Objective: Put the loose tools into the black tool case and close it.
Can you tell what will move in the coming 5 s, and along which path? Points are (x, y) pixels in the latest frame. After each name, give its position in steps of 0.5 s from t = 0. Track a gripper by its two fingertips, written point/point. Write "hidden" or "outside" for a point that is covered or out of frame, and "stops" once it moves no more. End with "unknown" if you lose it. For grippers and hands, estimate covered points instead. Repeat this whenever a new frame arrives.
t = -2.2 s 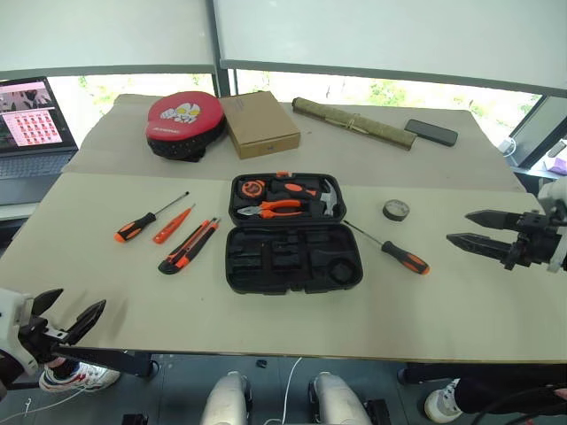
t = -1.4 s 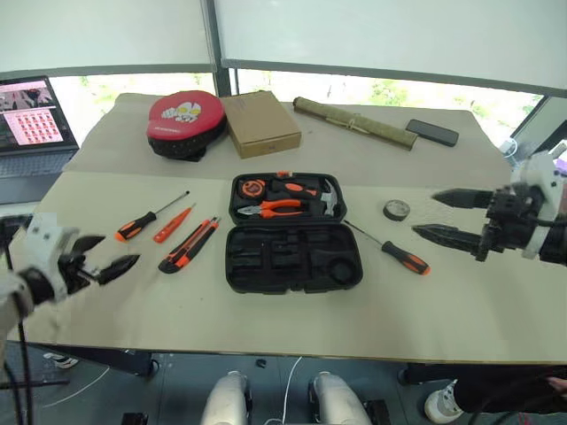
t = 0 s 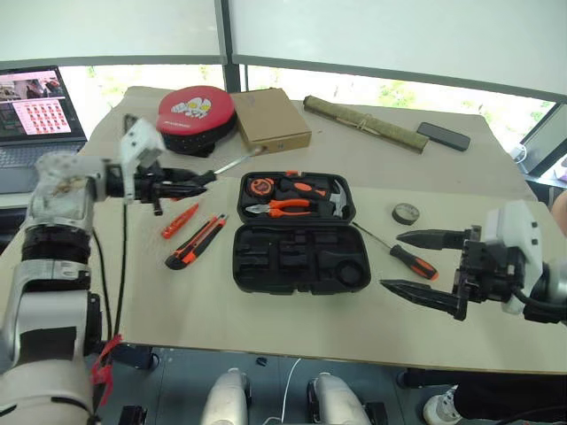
black and orange screwdriver: (212, 174) (264, 213) (285, 232) stops
black and orange screwdriver: (399, 253) (399, 253) (399, 252) (399, 252) (400, 253) (402, 254) (397, 251) (397, 252) (398, 252) (385, 256) (322, 238)
left gripper: (200, 175)/(207, 189) (252, 211)/(250, 222) (269, 227)/(266, 239) (273, 226)/(269, 242) (285, 229)/(282, 234) (285, 222)/(284, 231) (270, 185)/(274, 220) (278, 204)/(278, 244) (285, 222)/(283, 267) (273, 223)/(271, 266) (260, 223)/(259, 266)
right gripper: (396, 237)/(379, 282) (409, 236)/(388, 274) (413, 237)/(388, 272) (412, 236)/(387, 271) (410, 236)/(385, 271) (424, 243)/(397, 276) (524, 297)/(486, 316) (470, 276)/(447, 291) (416, 255)/(408, 266) (405, 261)/(400, 272) (344, 233)/(345, 251)

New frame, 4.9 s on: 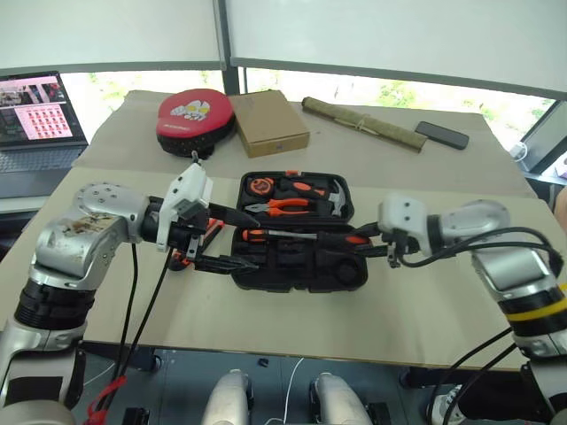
black and orange screwdriver: (324, 237) (315, 240) stops
orange voltage tester pen: hidden hidden hidden hidden hidden hidden (180, 221) (178, 220) (179, 218) (199, 224) (231, 236)
left gripper: (260, 224)/(259, 267) (258, 220)/(260, 262) (260, 218)/(261, 259) (264, 220)/(265, 261) (262, 218)/(263, 259) (198, 235)/(212, 267) (122, 251)/(149, 270) (161, 226)/(178, 233) (171, 219)/(183, 226) (191, 223)/(198, 229) (224, 233)/(226, 239)
right gripper: (346, 234)/(347, 251) (338, 232)/(337, 249) (330, 218)/(330, 251) (312, 228)/(310, 238) (305, 239)/(304, 244) (321, 230)/(315, 251) (344, 220)/(332, 261) (344, 231)/(328, 273) (351, 238)/(331, 279) (358, 242)/(337, 283) (367, 248)/(344, 286)

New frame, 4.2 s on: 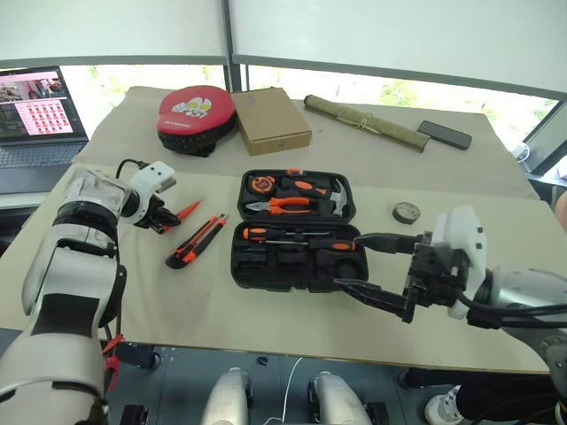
orange voltage tester pen: (179, 217) (212, 229) (244, 241) (271, 250) stops
left gripper: (172, 217)/(181, 222) (204, 227)/(209, 233) (237, 237)/(238, 244) (264, 244)/(261, 252) (261, 232)/(257, 244) (266, 234)/(263, 243) (270, 246)/(269, 250) (265, 248)/(263, 252) (170, 245)/(185, 262) (163, 245)/(182, 260) (184, 248)/(203, 255)
right gripper: (353, 239)/(333, 281) (362, 245)/(340, 284) (370, 250)/(346, 288) (377, 254)/(351, 289) (377, 254)/(351, 288) (375, 253)/(351, 288) (371, 255)/(348, 290) (370, 257)/(347, 291) (356, 240)/(338, 276) (344, 239)/(328, 277) (334, 243)/(317, 282)

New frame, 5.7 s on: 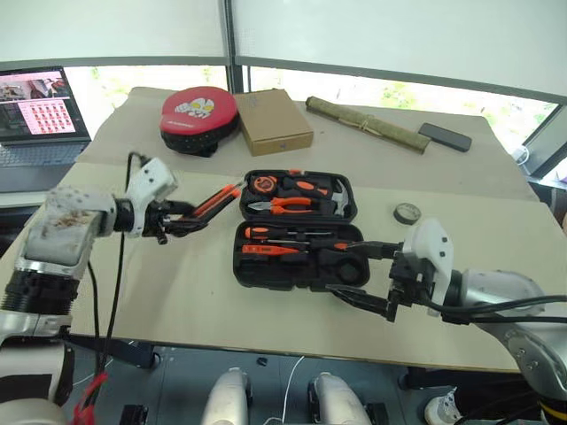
orange and black utility knife: (208, 209) (280, 270) (284, 273) (284, 271) (282, 269) stops
roll of black tape: (407, 213) (401, 211) (407, 214) (408, 214) (408, 213) (407, 213) (405, 212) (402, 211) (400, 210) (392, 215) (380, 225)
left gripper: (196, 208)/(207, 224) (267, 265)/(268, 285) (270, 267)/(273, 285) (277, 254)/(273, 279) (284, 241)/(272, 266) (276, 257)/(273, 263) (272, 251)/(269, 262) (271, 227)/(267, 253) (270, 204)/(264, 244) (272, 211)/(275, 256) (272, 224)/(273, 271)
right gripper: (345, 247)/(325, 287) (346, 253)/(329, 291) (350, 259)/(329, 296) (349, 257)/(328, 293) (348, 258)/(327, 293) (349, 260)/(329, 296) (363, 254)/(341, 288) (399, 237)/(373, 267) (434, 220)/(404, 245) (415, 216)/(392, 236) (391, 225)/(378, 240)

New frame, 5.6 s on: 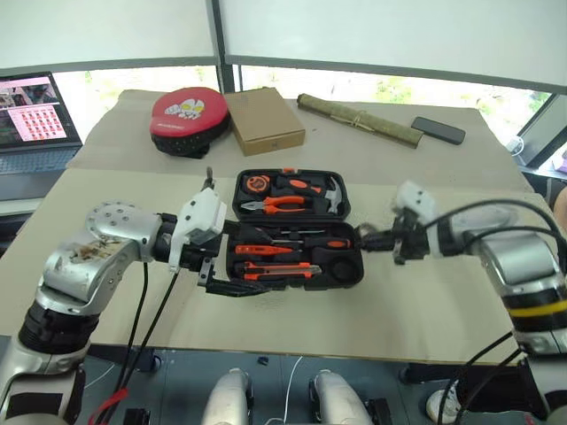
black and orange screwdriver: (279, 232) (280, 232) (281, 233) (281, 233) (281, 233) (296, 246) (293, 246) (289, 259) (285, 277) stops
black and orange screwdriver: (310, 242) (311, 242) (313, 243) (313, 243) (313, 243) (327, 255) (324, 254) (321, 270) (318, 293) stops
orange voltage tester pen: (267, 250) (267, 250) (268, 250) (268, 250) (268, 251) (287, 267) (284, 267) (277, 279) (269, 298) stops
orange and black utility knife: (278, 270) (279, 270) (280, 270) (280, 271) (280, 272) (302, 289) (299, 288) (289, 303) (280, 326) (286, 327) (285, 327)
roll of black tape: (366, 236) (352, 256) (346, 268) (346, 270) (346, 272) (369, 280) (367, 278) (360, 301) (356, 333) (362, 328) (362, 328)
black tool case: (294, 230) (295, 230) (297, 230) (297, 230) (297, 230) (312, 243) (310, 243) (305, 258) (302, 278) stops
left gripper: (272, 239)/(270, 290) (276, 241)/(274, 291) (279, 241)/(277, 288) (255, 237)/(256, 265) (230, 236)/(229, 241) (243, 280)/(242, 285) (235, 259)/(234, 262) (235, 267)/(234, 272) (227, 287)/(225, 293) (234, 265)/(233, 270) (244, 228)/(243, 233)
right gripper: (362, 236)/(360, 245) (349, 255)/(343, 275) (344, 259)/(338, 295) (355, 241)/(349, 261) (360, 228)/(358, 232) (357, 273)/(357, 277) (387, 225)/(386, 228) (371, 258)/(371, 263) (378, 290)/(378, 295) (381, 261)/(373, 268) (369, 230)/(358, 238)

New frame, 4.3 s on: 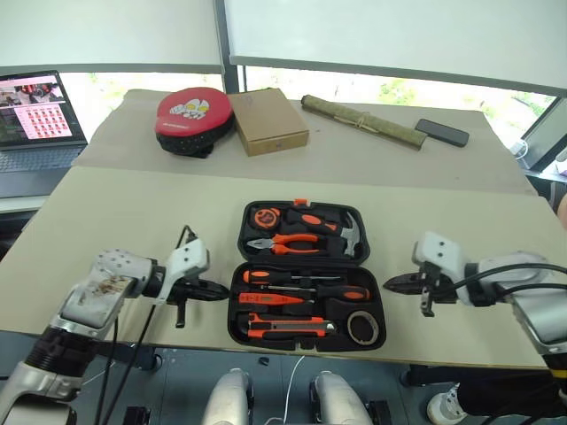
left gripper: (229, 290)/(229, 296) (240, 226)/(239, 231) (251, 230)/(250, 236) (248, 228)/(247, 234) (212, 231)/(222, 240) (176, 233)/(196, 246) (183, 205)/(206, 228) (223, 205)/(235, 219) (262, 205)/(264, 211) (307, 249)/(305, 254) (315, 259)/(312, 264)
right gripper: (384, 283)/(384, 288) (377, 228)/(358, 238) (359, 233)/(358, 238) (363, 228)/(363, 233) (387, 240)/(378, 254) (410, 253)/(393, 276) (375, 337)/(379, 365) (373, 312)/(376, 329) (372, 287)/(372, 293) (361, 294)/(361, 297) (349, 304)/(350, 308)

